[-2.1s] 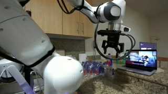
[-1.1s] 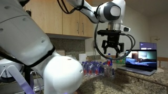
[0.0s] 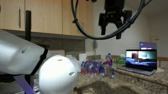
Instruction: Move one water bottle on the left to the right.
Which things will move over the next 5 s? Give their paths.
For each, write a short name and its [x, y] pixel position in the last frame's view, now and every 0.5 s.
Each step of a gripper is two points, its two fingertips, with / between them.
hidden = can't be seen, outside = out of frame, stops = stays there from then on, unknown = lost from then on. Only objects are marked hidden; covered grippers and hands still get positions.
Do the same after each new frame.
gripper: [118, 39]/[104, 36] [118, 39]/[104, 36] [118, 39]/[104, 35] [112, 28]/[99, 27] [108, 23]/[96, 24] [108, 23]/[96, 24] [108, 23]/[96, 24] [107, 24]/[94, 24] [107, 24]/[94, 24] [107, 24]/[94, 24] [108, 24]/[95, 25]

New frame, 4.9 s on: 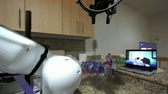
gripper: [107, 24]/[94, 24] [109, 24]/[95, 25] [106, 31]/[92, 31] [103, 37]/[88, 37] [102, 37]/[88, 37] [102, 37]/[88, 37] [102, 37]/[88, 37] [102, 37]/[88, 37] [106, 37]/[89, 38] stops

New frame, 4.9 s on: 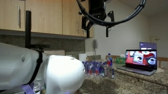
gripper: [107, 37]/[89, 38] [107, 37]/[89, 38] [105, 38]/[88, 39] [103, 39]/[85, 38] [103, 39]/[85, 38] [103, 39]/[85, 38] [103, 39]/[85, 38] [103, 39]/[85, 38] [104, 38]/[86, 38] [107, 26]/[92, 29] [108, 23]/[92, 26]

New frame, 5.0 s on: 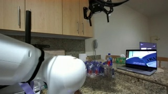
gripper: [108, 23]/[92, 26] [111, 6]/[96, 11] [115, 15]/[102, 17] [117, 17]/[104, 19] [121, 19]/[108, 21] [121, 37]/[111, 35] [117, 44]/[110, 44] [118, 43]/[111, 44] [116, 45]/[111, 48] [114, 50]/[110, 53] [111, 50]/[107, 54]

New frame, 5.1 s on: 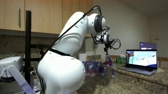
gripper: [111, 49]/[107, 53] [112, 43]/[108, 46] [109, 44]/[105, 46] [110, 44]/[105, 46] [108, 47]/[104, 49] [107, 52]/[102, 54] [104, 55]/[100, 57] [108, 58]/[103, 60] [105, 60]/[100, 61] [104, 62]/[99, 63] [104, 63]/[99, 64]

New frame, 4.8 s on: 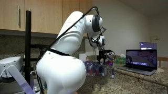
gripper: [104, 63]/[99, 64] [104, 62]/[100, 63] [105, 62]/[100, 63] [105, 62]/[100, 63] [105, 61]/[101, 63] [106, 64]/[101, 65] [105, 65]/[102, 66] [104, 65]/[103, 65] [103, 65]/[102, 66] [104, 64]/[101, 65] [106, 63]/[101, 64]

